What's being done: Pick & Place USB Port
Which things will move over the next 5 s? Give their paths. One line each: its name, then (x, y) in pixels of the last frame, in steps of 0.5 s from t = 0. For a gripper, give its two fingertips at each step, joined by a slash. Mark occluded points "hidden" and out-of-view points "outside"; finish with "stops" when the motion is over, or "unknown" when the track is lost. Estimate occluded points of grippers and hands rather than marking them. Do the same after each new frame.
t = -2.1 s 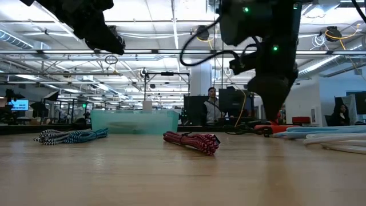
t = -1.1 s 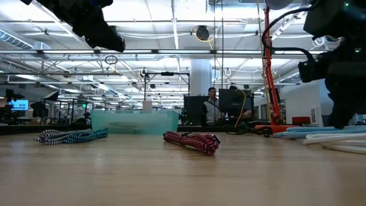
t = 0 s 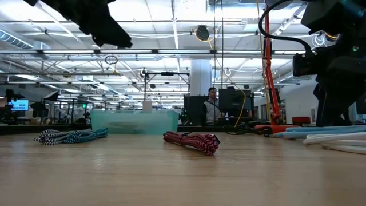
light blue coiled cable: (324, 132) (321, 134) (323, 133) (271, 86) (232, 34) (192, 35) (179, 39) (179, 36) (179, 34) (177, 34) (160, 40)
robot's left gripper: (132, 44)/(130, 39) (124, 32)/(120, 26) (124, 32)/(120, 25) (127, 33)/(127, 26) (134, 8)/outside (147, 22)/(146, 14) (159, 29)/(161, 21) (152, 22)/(153, 3) (153, 17)/outside (165, 26)/(170, 6) (165, 31)/(169, 22)
robot's right gripper: (324, 121)/(321, 123) (330, 136)/(326, 134) (327, 141)/(327, 141) (261, 86)/(262, 87) (216, 18)/(218, 19) (176, 28)/(178, 30) (158, 34)/(159, 34) (163, 33)/(164, 33) (161, 29)/(163, 30) (158, 28)/(160, 28) (154, 29)/(159, 31)

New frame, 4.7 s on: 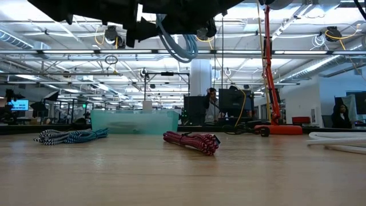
light blue coiled cable: (176, 34) (150, 45) hidden hidden hidden hidden (150, 1) hidden hidden hidden hidden
robot's left gripper: (170, 28)/(176, 10) (157, 27)/(158, 25) outside outside outside outside outside outside outside (126, 23)/(128, 15) (138, 26)/(144, 12)
robot's right gripper: (159, 29)/(160, 29) (145, 19)/(151, 24) outside outside outside outside outside outside outside outside (170, 7)/(171, 9)

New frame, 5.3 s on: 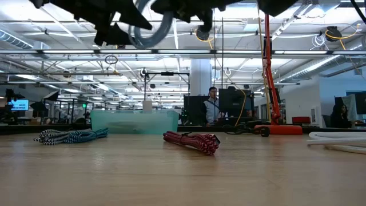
light blue coiled cable: (151, 21) (148, 21) (147, 25) (139, 35) (145, 66) (144, 90) (144, 103) (145, 115) (147, 119) stops
robot's left gripper: (140, 42)/(152, 28) (144, 42)/(150, 35) (146, 44)/(147, 43) (134, 57)/(135, 56) (130, 73)/(130, 72) (126, 98)/(126, 98) (125, 101)/(126, 101) (125, 117)/(125, 117) (129, 119)/(131, 119) (122, 114)/(131, 113) (120, 94)/(128, 94)
robot's right gripper: (153, 5)/(154, 7) (152, 2)/(153, 3) (147, 5)/(152, 9) (165, 24)/(183, 24) (168, 18)/(188, 17) (185, 2)/outside outside stops

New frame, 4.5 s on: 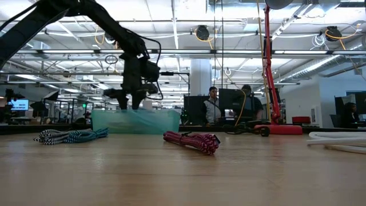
robot's left gripper: (122, 114)/(131, 113) (120, 94)/(128, 94) (117, 99)/(117, 99) (122, 112)/(123, 112) (124, 113)/(124, 113) (120, 108)/(120, 108) (121, 52)/(121, 52) (120, 21)/(120, 21) (118, 13)/(117, 12) outside (116, 10)/(116, 9)
robot's right gripper: outside outside outside outside outside outside outside outside outside outside/(351, 44) outside

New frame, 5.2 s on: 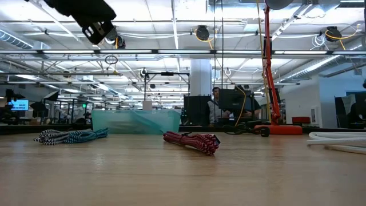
light blue coiled cable with white tie: hidden hidden hidden hidden (338, 147) (309, 110) (296, 47) (268, 59) (251, 63) (252, 46) (242, 63)
robot's left gripper: (113, 15)/(112, 13) (87, 3)/(85, 1) (88, 4)/(86, 2) (89, 5)/(87, 3) (98, 11)/(97, 9) (104, 55)/(102, 53) (167, 27)/(167, 26) (174, 28)/(174, 16) (196, 72)/(199, 45) (216, 36)/(216, 4) (210, 61)/(215, 39)
robot's right gripper: outside outside outside outside (327, 163)/(324, 161) (279, 118)/(278, 119) (265, 48)/(264, 50) (242, 44)/(241, 44) (231, 51)/(230, 51) (229, 51)/(229, 51) (227, 53)/(227, 53)

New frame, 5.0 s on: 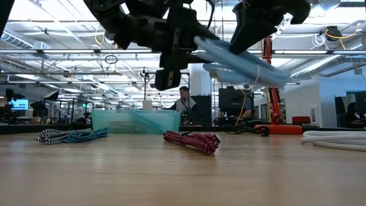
light blue coiled cable with white tie: (242, 63) (211, 29) (186, 2) hidden hidden hidden hidden hidden hidden (180, 0) (179, 0)
robot's left gripper: (210, 61)/(215, 39) (203, 59)/(204, 54) outside outside outside outside outside outside outside outside (140, 7)/(140, 13)
robot's right gripper: (227, 53)/(227, 53) (229, 4)/(228, 6) outside outside outside outside outside outside outside outside outside

